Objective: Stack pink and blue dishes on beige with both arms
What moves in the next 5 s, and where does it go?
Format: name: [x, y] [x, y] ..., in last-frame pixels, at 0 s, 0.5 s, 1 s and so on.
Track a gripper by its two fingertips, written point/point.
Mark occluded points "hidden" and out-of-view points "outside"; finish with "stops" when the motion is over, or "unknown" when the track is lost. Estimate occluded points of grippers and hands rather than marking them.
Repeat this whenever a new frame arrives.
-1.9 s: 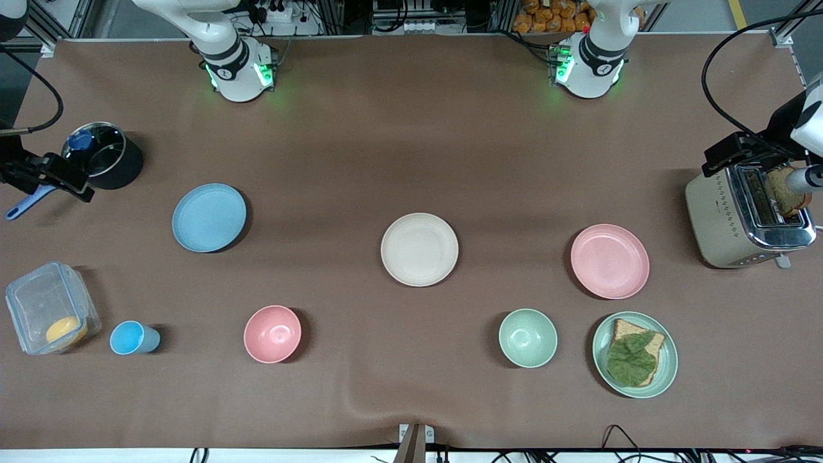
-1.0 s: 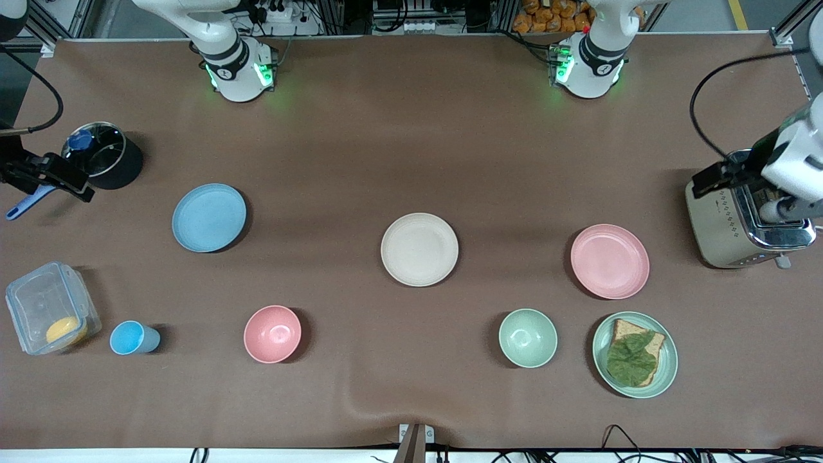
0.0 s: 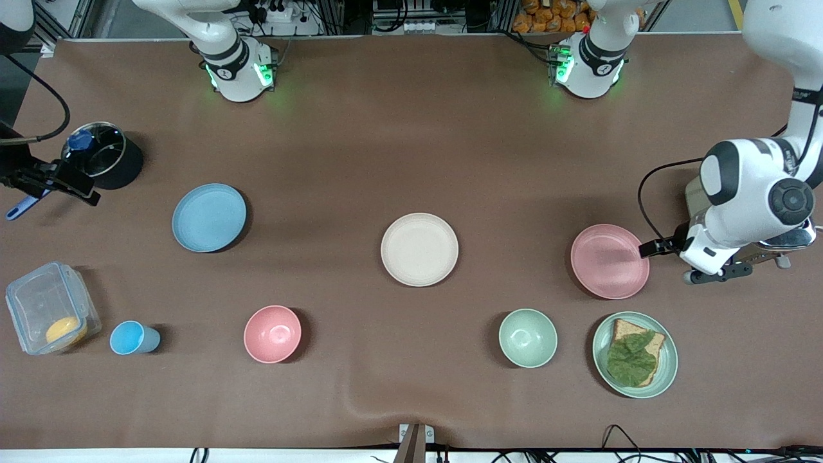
pink plate: [610, 261] [610, 261] [610, 261] [610, 261] [610, 261] [598, 263] [532, 252] [485, 245] [441, 240] [428, 240] [419, 240]
robot's left gripper: [643, 255]/[677, 249] [632, 255]/[664, 249] [627, 256]/[656, 250] [635, 255]/[657, 250] [639, 253]/[647, 252] [639, 256]/[641, 255] [577, 248]/[579, 248] [499, 238]/[501, 238] [475, 235]/[477, 235] [457, 232]/[459, 232] [452, 235]/[454, 235]
robot's right gripper: [45, 194]/[95, 201] [46, 195]/[96, 202] [47, 194]/[97, 201] [50, 195]/[101, 201] [53, 192]/[103, 198] [53, 192]/[103, 198] [54, 191]/[104, 198] [66, 204]/[111, 205] [100, 222]/[137, 217] [136, 230]/[169, 222] [156, 234]/[186, 226]

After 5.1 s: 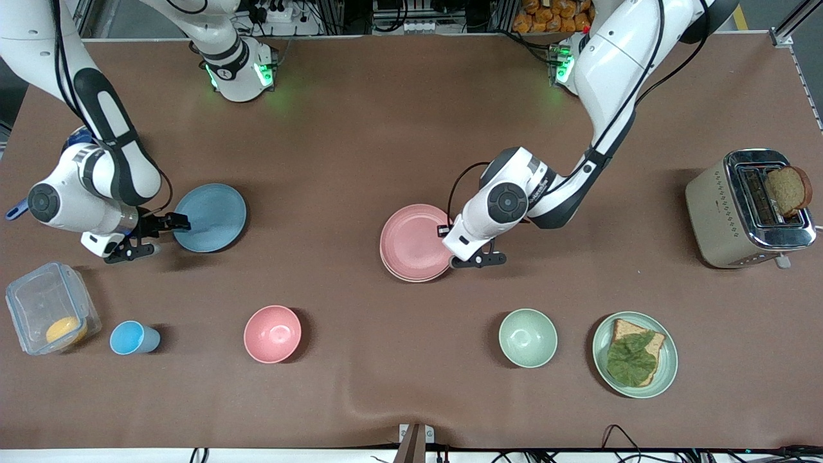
blue plate: [210, 217] [210, 217] [215, 225] [221, 227] [231, 228] [242, 230] [254, 231] [310, 230] [375, 237] [405, 240] [412, 244]
robot's left gripper: [453, 236]/[455, 235] [456, 242]/[458, 242] [456, 242]/[458, 242] [455, 241]/[457, 241] [455, 241]/[456, 241] [451, 240]/[455, 240] [442, 249]/[470, 245] [532, 268]/[572, 258] [587, 247]/[634, 239] [617, 236]/[668, 232] [629, 224]/[683, 220]
robot's right gripper: [158, 234]/[187, 226] [174, 234]/[194, 229] [181, 232]/[183, 232] [182, 232]/[184, 232] [204, 234]/[205, 233] [213, 233]/[214, 232] [214, 232]/[216, 232] [274, 228]/[276, 228] [345, 232]/[346, 232] [369, 235]/[370, 235] [377, 236]/[378, 236]

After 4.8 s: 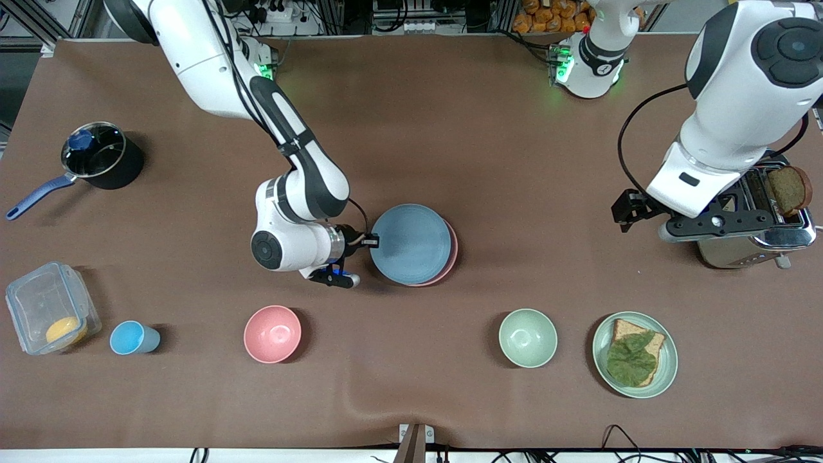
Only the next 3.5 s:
robot's left gripper: [625, 228]/[678, 224] [636, 216]/[692, 212] [635, 212]/[691, 208] [661, 203]/[718, 199] [674, 194]/[732, 189] [672, 181]/[726, 177] [674, 174]/[728, 170] [677, 175]/[731, 170]
robot's right gripper: [374, 236]/[375, 237] [380, 236]/[387, 237] [364, 245]/[392, 249] [306, 249]/[336, 255] [217, 247]/[249, 251] [148, 235]/[188, 237] [52, 189]/[100, 194] [41, 192]/[92, 196]

